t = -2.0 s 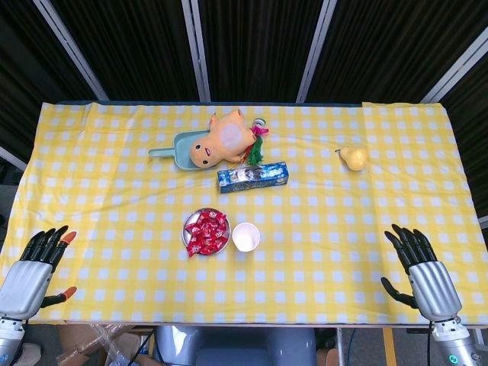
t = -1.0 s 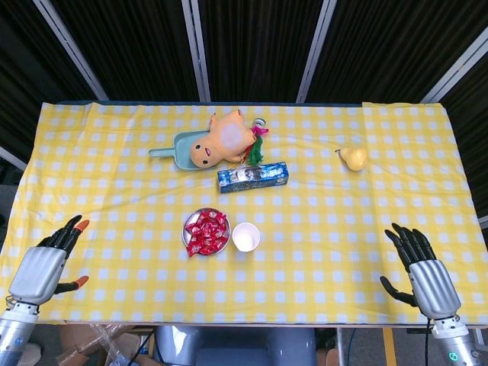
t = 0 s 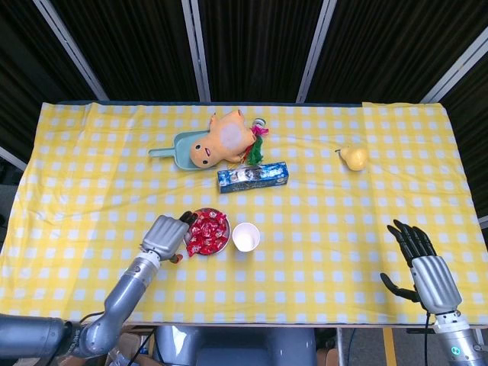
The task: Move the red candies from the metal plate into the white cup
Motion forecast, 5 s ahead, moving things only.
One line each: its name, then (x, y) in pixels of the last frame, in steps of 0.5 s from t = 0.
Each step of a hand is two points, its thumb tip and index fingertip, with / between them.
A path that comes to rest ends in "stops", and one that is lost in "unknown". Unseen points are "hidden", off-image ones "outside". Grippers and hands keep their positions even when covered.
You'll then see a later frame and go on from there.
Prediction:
red wrapped candy: (203, 221) hidden hidden hidden (195, 228) (220, 230) (240, 235) (247, 237) (246, 240) stops
left hand: (181, 256)/(196, 217) (197, 255)/(213, 219) (199, 253)/(213, 220) (200, 247)/(206, 228) (190, 234)/(197, 223) (216, 234)/(223, 224) (237, 239)/(243, 228) (244, 242)/(251, 229) (243, 246)/(253, 222) (223, 245)/(239, 210) (192, 251)/(206, 213)

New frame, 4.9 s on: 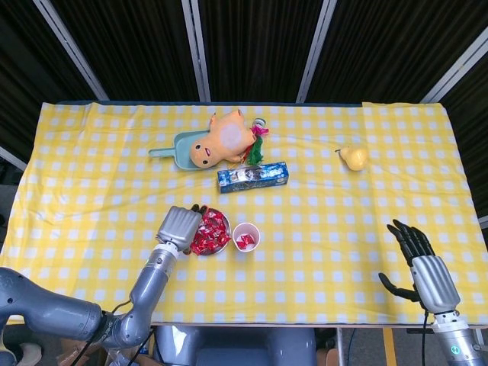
red wrapped candy: (216, 217) (216, 217) (213, 225) (209, 228) (204, 225) (228, 225) (243, 234) (250, 238) stops
left hand: (191, 251)/(205, 212) (195, 253)/(209, 216) (200, 247)/(209, 226) (201, 239)/(208, 228) (198, 234)/(207, 220) (224, 233)/(232, 219) (237, 241)/(247, 222) (241, 246)/(256, 217) (207, 242)/(223, 210) (196, 248)/(211, 213) (201, 249)/(213, 222)

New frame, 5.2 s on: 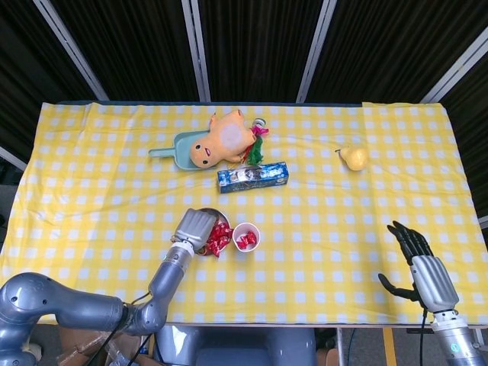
red wrapped candy: (214, 233) (211, 233) (208, 225) (238, 226) (244, 238) stops
left hand: (204, 249)/(213, 226) (204, 241)/(210, 228) (201, 231)/(207, 220) (230, 233)/(236, 221) (239, 244)/(244, 232) (240, 245)/(244, 234) (238, 243)/(244, 230) (240, 245)/(247, 228) (236, 248)/(249, 220) (221, 245)/(238, 210) (184, 246)/(197, 212)

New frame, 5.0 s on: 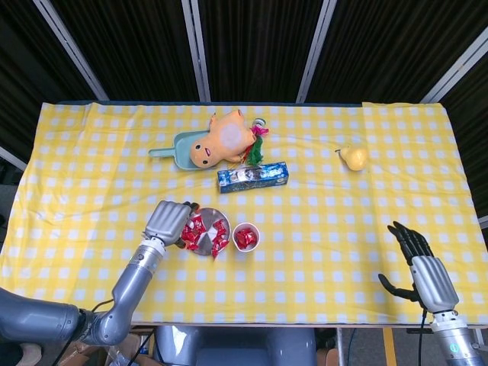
red wrapped candy: (188, 235) (190, 235) (198, 236) (202, 237) (203, 235) (219, 230) (243, 235) (248, 238) stops
red wrapped candy: (192, 245) (193, 245) (198, 245) (202, 245) (204, 245) (204, 245) hidden hidden (204, 245) (204, 245) hidden
left hand: (184, 246)/(197, 212) (183, 245)/(193, 217) (193, 246)/(201, 224) (197, 246)/(204, 230) (197, 240)/(205, 226) (215, 236)/(223, 223) (238, 241)/(244, 229) (241, 249)/(253, 225) (212, 234)/(227, 205) (204, 247)/(217, 218) (206, 251)/(217, 223)

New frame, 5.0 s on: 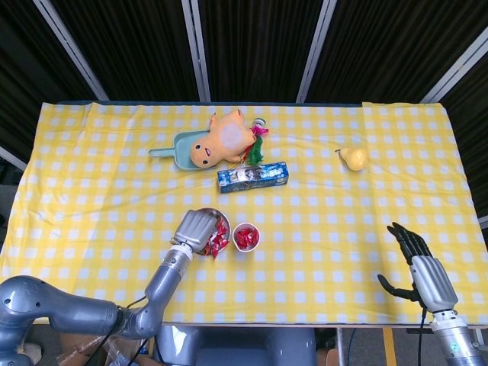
red wrapped candy: hidden hidden (205, 244) (205, 242) (205, 237) (217, 230) (240, 233) (249, 238) stops
left hand: (206, 251)/(217, 223) (204, 250)/(213, 228) (200, 249)/(208, 231) (200, 248)/(206, 233) (200, 243)/(206, 231) (212, 237)/(216, 226) (235, 241)/(242, 226) (236, 246)/(248, 225) (216, 239)/(230, 212) (208, 244)/(222, 216) (210, 247)/(222, 221)

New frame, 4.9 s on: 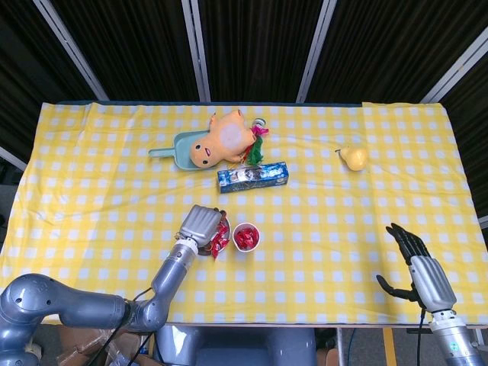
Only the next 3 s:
red wrapped candy: (221, 228) (221, 233) (216, 237) (216, 232) (224, 222) (241, 231) (246, 235)
left hand: (210, 246)/(223, 220) (210, 248)/(220, 226) (207, 247)/(214, 232) (209, 239)/(215, 227) (216, 229)/(220, 220) (234, 238)/(238, 228) (239, 242)/(250, 217)

